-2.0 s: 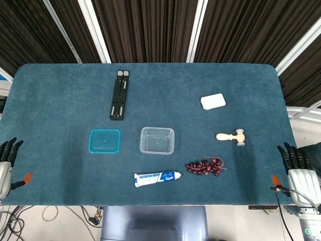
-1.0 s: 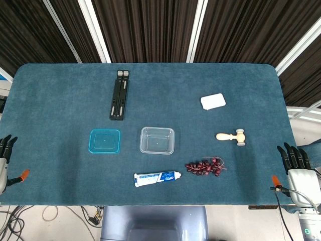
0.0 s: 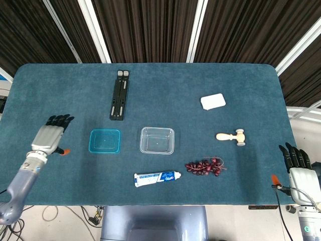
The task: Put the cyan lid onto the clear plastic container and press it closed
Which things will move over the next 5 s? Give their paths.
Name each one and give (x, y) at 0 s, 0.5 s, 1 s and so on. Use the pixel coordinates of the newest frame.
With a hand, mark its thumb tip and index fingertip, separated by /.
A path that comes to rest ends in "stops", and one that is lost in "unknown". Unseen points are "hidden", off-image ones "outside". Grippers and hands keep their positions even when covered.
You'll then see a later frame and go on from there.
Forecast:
cyan plastic lid: (105, 141) (105, 141) (105, 141) (105, 141) (105, 141) (105, 141) (105, 141) (105, 141) (104, 140) (109, 135) (127, 131)
left robot hand: (69, 151)/(74, 117) (92, 153)/(100, 122) (101, 157)/(110, 127) (103, 157)/(112, 127) (103, 156)/(112, 127) (102, 155)/(111, 126) (103, 156)/(112, 127) (103, 155)/(112, 127) (102, 154)/(111, 125) (106, 150)/(114, 120) (124, 146)/(133, 116)
right robot hand: (272, 175)/(280, 146) (274, 175)/(281, 146) (275, 175)/(283, 145) (276, 175)/(284, 145) (276, 175)/(284, 145) (276, 175)/(284, 146) stops

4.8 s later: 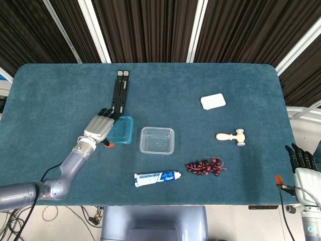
cyan plastic lid: (116, 130) (143, 133) (150, 135) (154, 137) (155, 139) (155, 139) stops
left robot hand: (113, 145)/(121, 114) (139, 148)/(150, 118) (146, 151)/(156, 120) (151, 153)/(161, 123) (152, 154)/(162, 124) stops

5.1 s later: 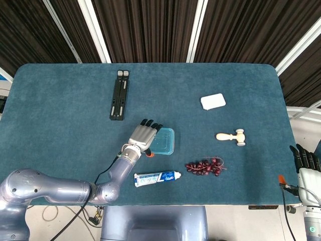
left robot hand: (153, 155)/(163, 126) (153, 155)/(161, 125) (154, 155)/(162, 125) (154, 155)/(163, 126) (153, 155)/(161, 125) (155, 155)/(163, 125) (155, 156)/(165, 126) (155, 156)/(165, 127) (154, 156)/(165, 126) (151, 157)/(165, 127) (150, 151)/(160, 133)

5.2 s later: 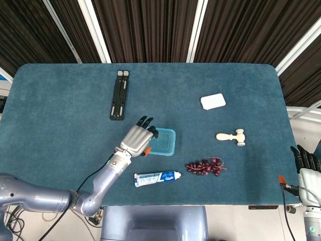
left robot hand: (150, 148)/(157, 137) (149, 148)/(150, 145) (150, 147)/(151, 146) (149, 149)/(150, 147) (150, 151)/(151, 149) (150, 152)/(151, 150) (150, 150)/(151, 148) (154, 143)/(155, 142) (165, 137)/(166, 135) (171, 135)/(172, 134) (173, 135)/(174, 133)

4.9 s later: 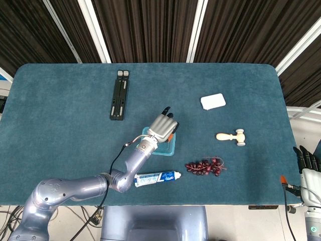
left robot hand: (173, 135)/(174, 133) (174, 134)/(175, 133) (173, 133)/(174, 132) (173, 133)/(174, 132) (174, 134)/(175, 133) (174, 135)/(176, 133) (174, 135)/(176, 133) (175, 133)/(177, 131) (169, 144)/(171, 142) (162, 150)/(165, 148) (166, 150)/(169, 148)

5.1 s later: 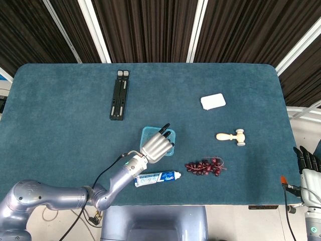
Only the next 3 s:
left robot hand: (167, 150)/(170, 149) (168, 150)/(171, 149) (171, 152)/(173, 151) (171, 154)/(174, 152) (171, 154)/(174, 152) (169, 152)/(172, 151) (157, 143)/(166, 130)

